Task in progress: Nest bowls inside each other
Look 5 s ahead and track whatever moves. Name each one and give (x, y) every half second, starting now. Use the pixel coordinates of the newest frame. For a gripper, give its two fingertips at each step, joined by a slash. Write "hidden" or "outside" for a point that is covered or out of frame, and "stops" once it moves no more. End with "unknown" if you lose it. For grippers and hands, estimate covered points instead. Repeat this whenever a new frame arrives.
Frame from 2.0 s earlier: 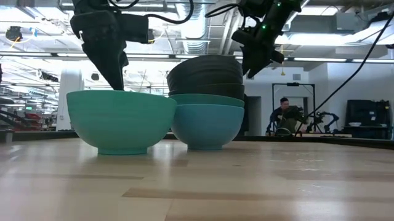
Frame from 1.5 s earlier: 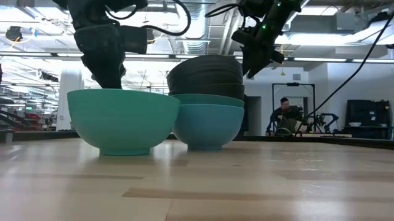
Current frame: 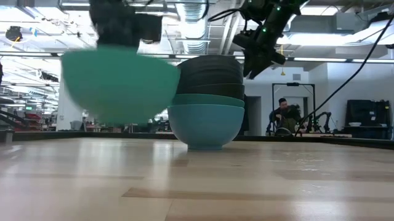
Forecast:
green bowl: (120, 85) (157, 44) (188, 41) (203, 57) (204, 69) (206, 75) (212, 83) (216, 84) stops
black bowl: (205, 83) (205, 84) (206, 89) (206, 94) (206, 95) (207, 97) (212, 97) (216, 96) stops
black bowl: (206, 106) (206, 106) (206, 106) (206, 106) (206, 106) (207, 106) (212, 106) (216, 105) stops
teal bowl: (206, 116) (206, 116) (206, 116) (206, 116) (206, 116) (207, 116) (212, 116) (216, 115) stops
blue bowl: (206, 126) (206, 126) (206, 126) (206, 126) (206, 126) (206, 126) (211, 126) (216, 126) stops
robot's left gripper: (135, 90)/(135, 90) (164, 37)/(164, 37) (188, 59)/(188, 59) (199, 62)/(199, 62) (197, 73)/(197, 73) (199, 73)/(199, 73) (201, 80)/(202, 79) outside outside outside outside
robot's right gripper: (243, 77)/(249, 79) (247, 103)/(254, 103) (248, 91)/(254, 91) (252, 83)/(258, 84) (252, 83)/(257, 84) (252, 83)/(258, 84) (251, 83)/(257, 84) (247, 46)/(252, 48) outside outside outside

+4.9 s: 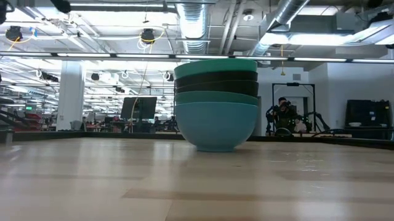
robot's left gripper: outside (99, 32)/(99, 28) (94, 72)/(94, 70) (103, 63)/(103, 63) (105, 51)/(105, 51) (102, 68)/(102, 68) (101, 73)/(101, 73) stops
robot's right gripper: outside (334, 14)/(333, 23) (335, 26)/(335, 35) outside outside (302, 65)/(300, 72) stops

